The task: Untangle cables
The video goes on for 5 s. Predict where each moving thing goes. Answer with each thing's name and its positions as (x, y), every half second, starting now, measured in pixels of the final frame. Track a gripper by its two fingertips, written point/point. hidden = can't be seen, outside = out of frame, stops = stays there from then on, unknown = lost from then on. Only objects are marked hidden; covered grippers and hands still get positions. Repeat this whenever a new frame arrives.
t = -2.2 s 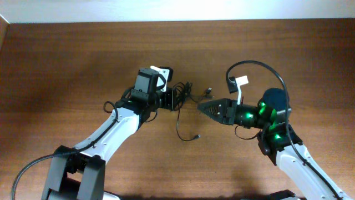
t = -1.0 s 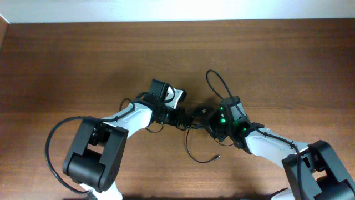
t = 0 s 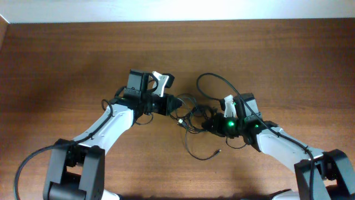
tangled black cables: (194, 118) (190, 130) (195, 135) (210, 143) (182, 106) (167, 105) (166, 110) (166, 115) (165, 122) (165, 123) (169, 120)
robot's left gripper: (180, 104)/(180, 104) (180, 102)/(180, 102) (174, 109)/(178, 110) (216, 146)/(216, 146) (159, 83)/(159, 83) (159, 83)/(159, 83) (167, 83)/(167, 83) (152, 85)/(152, 85) (154, 86)/(160, 81) (126, 123)/(149, 112) (145, 125)/(148, 124)
robot's right gripper: (204, 126)/(204, 126) (194, 128)/(195, 128) (216, 134)/(231, 141) (229, 101)/(248, 107) (224, 105)/(250, 114) (207, 105)/(218, 106) (176, 117)/(186, 120) (199, 119)/(203, 121) (198, 119)/(208, 123) (200, 120)/(212, 125) (201, 122)/(213, 127)

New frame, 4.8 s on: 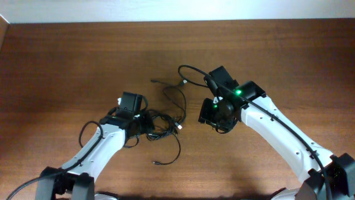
tangled black cables: (165, 123) (176, 116) (173, 113) (169, 110) (169, 107) (179, 102) (180, 108) (185, 113) (185, 110) (187, 103) (181, 102)
robot's left gripper: (136, 129)/(150, 124) (162, 119)/(162, 119) (141, 124)/(156, 117) (150, 118)/(156, 118) (153, 124)/(153, 124) (163, 108)/(163, 108) (169, 109)/(169, 109) (158, 114)/(169, 105) (183, 117)/(184, 117) (178, 99)/(178, 99) (175, 97)/(175, 97)
robot's right gripper: (200, 120)/(212, 125) (198, 128)/(210, 129) (213, 119)/(225, 120) (211, 119)/(223, 120) (211, 119)/(224, 121) (191, 110)/(200, 112) (202, 135)/(202, 135) (189, 122)/(189, 122) (197, 122)/(198, 122) (212, 103)/(224, 112) (185, 93)/(189, 102)

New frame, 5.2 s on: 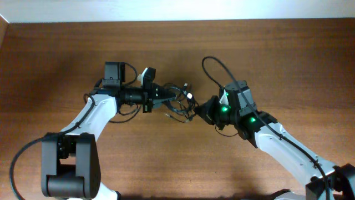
tangled black cables: (179, 102) (179, 101) (177, 99) (161, 99) (171, 102) (178, 107) (163, 104) (162, 107) (153, 105) (146, 103) (156, 113)
robot's left gripper: (175, 96)/(175, 96) (175, 106)/(175, 106) (177, 103)/(177, 103) (172, 97)/(172, 97) (174, 99)/(174, 99) (178, 104)/(178, 104) (147, 101)/(152, 98) (152, 106)/(152, 106) (147, 63)/(147, 63) (140, 58)/(140, 58) (160, 74)/(160, 74)
robot's right gripper: (195, 109)/(195, 109) (211, 87)/(222, 92) (186, 115)/(190, 116) (177, 123)/(178, 123) (187, 120)/(196, 123) (187, 117)/(187, 117) (179, 124)/(179, 123) (227, 127)/(241, 132) (200, 116)/(218, 120) (155, 115)/(169, 115) (159, 87)/(164, 104)

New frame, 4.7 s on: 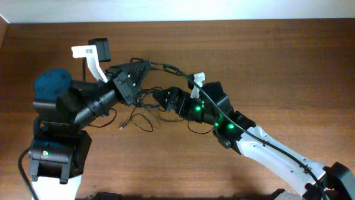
tangled black cables: (146, 103) (163, 119) (193, 120) (192, 113) (183, 109) (183, 110) (184, 110) (184, 109) (152, 105) (153, 110) (168, 111)
robot's left gripper: (147, 63)/(147, 63) (168, 101)/(168, 101) (194, 113)/(194, 113) (144, 94)/(144, 94) (145, 112)/(147, 111) (175, 93)/(189, 92) (179, 101)/(185, 100) (191, 82)/(191, 82) (122, 49)/(122, 49) (168, 75)/(168, 75) (144, 54)/(144, 54)
robot's right gripper: (155, 96)/(170, 104) (166, 92)/(166, 92) (211, 115)/(211, 115) (239, 119)/(239, 119) (192, 100)/(199, 100) (228, 107)/(237, 112) (228, 108)/(237, 113) (202, 103)/(217, 110) (208, 102)/(225, 114) (168, 91)/(178, 95) (187, 107)/(207, 116)

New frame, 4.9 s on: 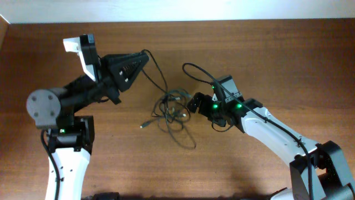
tangled black cables: (170, 109) (160, 120) (160, 121) (194, 107) (199, 112) (196, 120) (193, 125) (192, 126) (186, 125) (164, 120) (169, 108)
robot's left gripper: (147, 56)/(147, 56) (138, 112)/(138, 112) (133, 117)/(133, 117) (137, 120)/(137, 120) (85, 88)/(85, 88) (134, 74)/(134, 74) (92, 103)/(102, 94) (156, 119)/(165, 103) (175, 121)/(175, 121) (147, 99)/(147, 99) (174, 86)/(174, 86)
robot's right gripper: (188, 105)/(208, 115) (184, 117)/(203, 124) (153, 111)/(165, 118) (182, 97)/(182, 98) (235, 111)/(235, 111) (241, 111)/(251, 117) (211, 118)/(230, 124) (211, 120)/(233, 126) (212, 120)/(234, 126) (196, 120)/(206, 122) (176, 108)/(185, 112)

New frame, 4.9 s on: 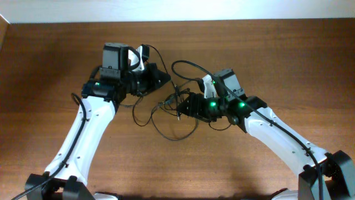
tangled black cables: (169, 107) (170, 110) (169, 114) (165, 120) (165, 116) (170, 112) (175, 107) (177, 104) (177, 108) (182, 110) (182, 113)
robot's left gripper: (169, 77)/(169, 77) (181, 93)/(181, 93) (123, 66)/(123, 66) (137, 97)/(150, 83) (136, 99)/(151, 84) (171, 110)/(176, 109) (183, 86)/(183, 86) (183, 85)/(183, 85) (140, 87)/(158, 78) (174, 114)/(181, 105) (181, 113)/(184, 108)
robot's right gripper: (178, 109)/(187, 113) (191, 102)/(196, 107) (194, 129)/(194, 129) (185, 117)/(185, 117) (180, 108)/(201, 107) (214, 114)/(238, 122) (183, 101)/(188, 105) (187, 91)/(188, 91) (185, 101)/(185, 101) (189, 96)/(189, 96) (190, 98)/(190, 99)

